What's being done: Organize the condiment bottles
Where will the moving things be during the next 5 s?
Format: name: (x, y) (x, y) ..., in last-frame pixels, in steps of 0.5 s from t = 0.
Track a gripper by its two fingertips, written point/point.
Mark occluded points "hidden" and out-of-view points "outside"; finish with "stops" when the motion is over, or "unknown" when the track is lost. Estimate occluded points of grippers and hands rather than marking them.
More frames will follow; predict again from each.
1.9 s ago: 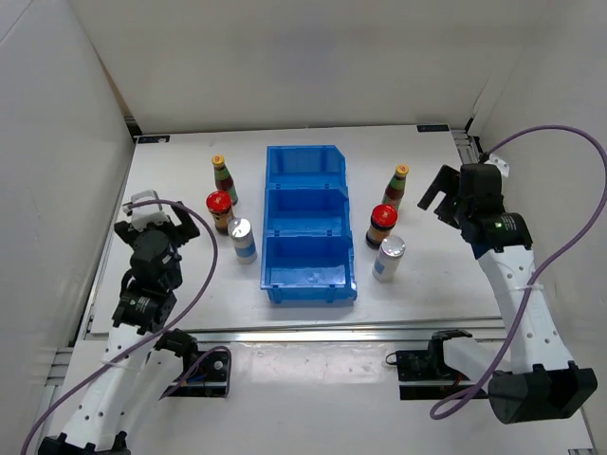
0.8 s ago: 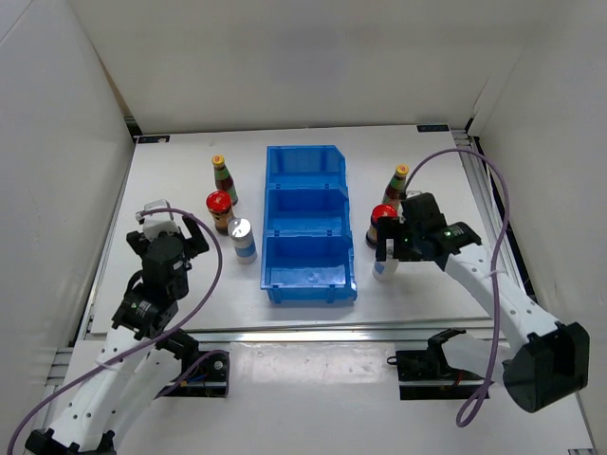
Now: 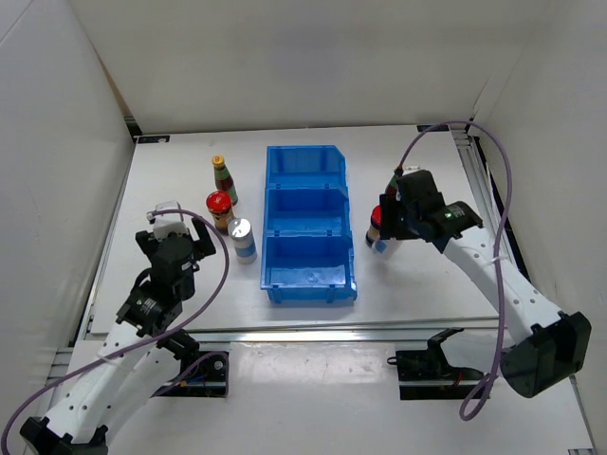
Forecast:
silver-lidded shaker with blue label: (388, 233) (344, 243) (338, 259) stops
silver-lidded shaker with blue label: (242, 240) (242, 240) (242, 240) (242, 240) (242, 240) (242, 240) (243, 228) (256, 184) (276, 236) (280, 247) (281, 254)
robot's left gripper: (165, 237)/(200, 228) (167, 237)/(202, 229) (171, 237)/(206, 230) (185, 231)/(220, 228) (226, 218)/(257, 224) (232, 222)/(261, 226) (234, 220)/(256, 222) (232, 154)/(258, 158) (262, 215)/(285, 221) (268, 229)/(290, 236) (273, 234)/(295, 241)
robot's right gripper: (381, 231)/(403, 229) (337, 238)/(358, 231) (329, 256)/(348, 248) (313, 230)/(346, 218) (342, 215)/(378, 204) (349, 223)/(386, 212) (349, 222)/(386, 211) (352, 220)/(389, 210) (360, 216)/(398, 208) (371, 214)/(410, 211) (383, 224)/(423, 221)

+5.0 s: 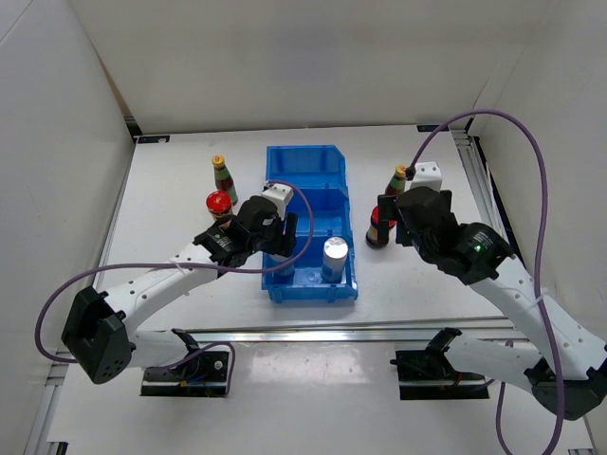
red-lidded sauce jar: (380, 226) (380, 226) (380, 226) (380, 226) (380, 226) (380, 226) (378, 221) (358, 178) (340, 199) (331, 210) (328, 215)
robot's left gripper: (273, 234)/(295, 241) (273, 215)/(304, 224) (205, 202)/(243, 204) (167, 230)/(205, 225) (161, 238)/(198, 233) (158, 231)/(198, 226) (183, 200)/(220, 199) (173, 214)/(208, 210) (152, 217)/(189, 209) (157, 214)/(193, 207) (165, 215)/(201, 210)
robot's right gripper: (383, 224)/(423, 221) (389, 226)/(428, 226) (377, 215)/(413, 216) (369, 215)/(403, 214) (367, 220)/(400, 219) (370, 223)/(395, 222) (368, 219)/(393, 217) (350, 176)/(377, 172) (329, 199)/(353, 193) (320, 211)/(342, 204) (313, 210)/(342, 201)

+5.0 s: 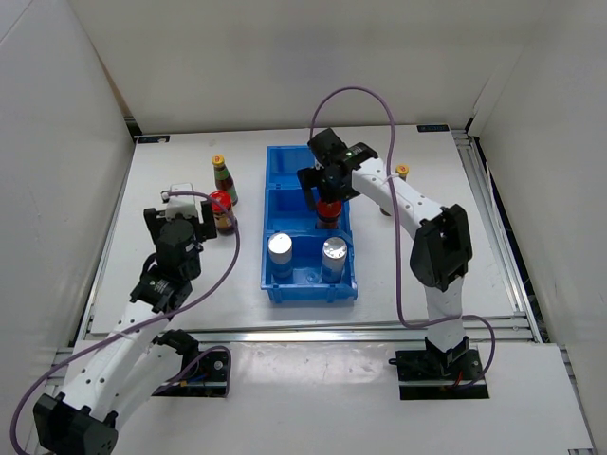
red-lidded sauce jar: (222, 212) (222, 212) (222, 212) (222, 212) (219, 210) (252, 172) (287, 188) (289, 205) stops
robot's left gripper: (166, 215)/(202, 211) (193, 178)/(227, 175) (203, 201)/(233, 197) (207, 206)/(231, 203) (207, 201)/(231, 199) (231, 148)/(258, 149) (276, 175)/(300, 180) (279, 195)/(302, 200) (279, 196)/(302, 201) (270, 154)/(301, 160) (203, 161)/(239, 164)
robot's right gripper: (313, 209)/(343, 200) (331, 176)/(366, 169) (350, 205)/(385, 194) (351, 205)/(386, 194) (350, 207)/(385, 195) (351, 208)/(386, 196) (356, 206)/(392, 194) (359, 205)/(396, 194) (362, 205)/(398, 195) (373, 196)/(410, 193) (375, 177)/(409, 180)

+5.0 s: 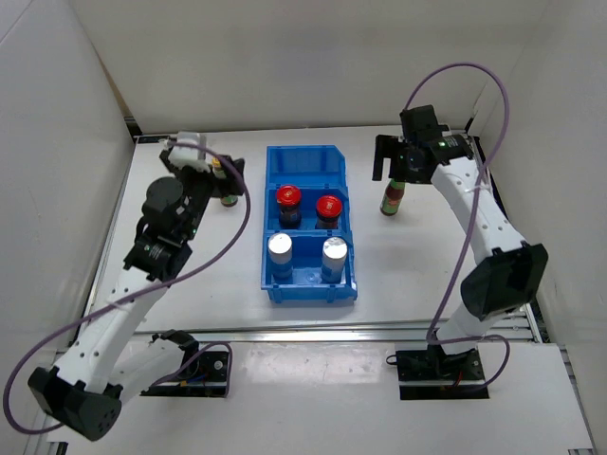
yellow-capped sauce bottle: (395, 190) (395, 190) (395, 190) (395, 190) (396, 186) (366, 156) (332, 159) (327, 162) stops
robot's left gripper: (206, 155)/(242, 159) (190, 195)/(226, 195) (192, 194)/(227, 194) (195, 195)/(230, 196) (196, 196)/(231, 196) (195, 195)/(229, 195) (193, 195)/(228, 194) (191, 194)/(226, 193) (191, 195)/(226, 193) (193, 201)/(225, 197) (208, 189)/(238, 188)
robot's right gripper: (376, 178)/(410, 181) (380, 195)/(413, 198) (384, 188)/(415, 191) (392, 174)/(405, 176) (398, 171)/(412, 173) (359, 133)/(373, 132) (327, 148)/(339, 146) (318, 150)/(334, 147) (317, 124)/(349, 121) (377, 136)/(417, 135) (389, 171)/(428, 169)

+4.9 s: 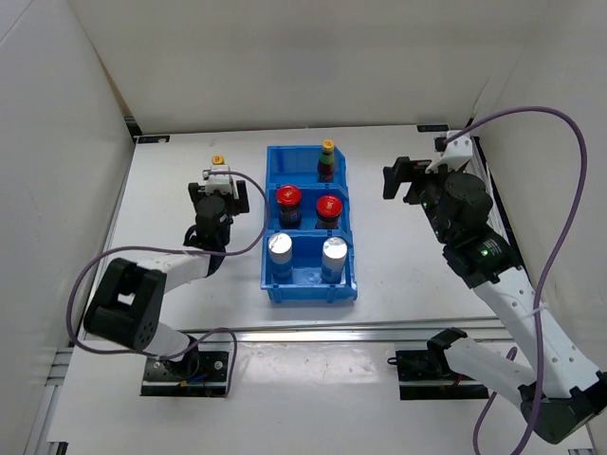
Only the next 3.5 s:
yellow-capped sauce bottle: (224, 180) (224, 180) (221, 179) (225, 166) (261, 125) (281, 154) (283, 166) (283, 167)
robot's left gripper: (208, 188)/(238, 187) (200, 176)/(230, 173) (207, 165)/(221, 163) (214, 150)/(228, 150) (251, 93)/(267, 95) (277, 130)/(291, 132) (278, 151)/(293, 154) (260, 121)/(292, 125)
robot's right gripper: (387, 167)/(426, 165) (391, 188)/(431, 183) (392, 201)/(430, 195) (390, 203)/(428, 197) (391, 208)/(429, 201) (398, 215)/(436, 208) stops

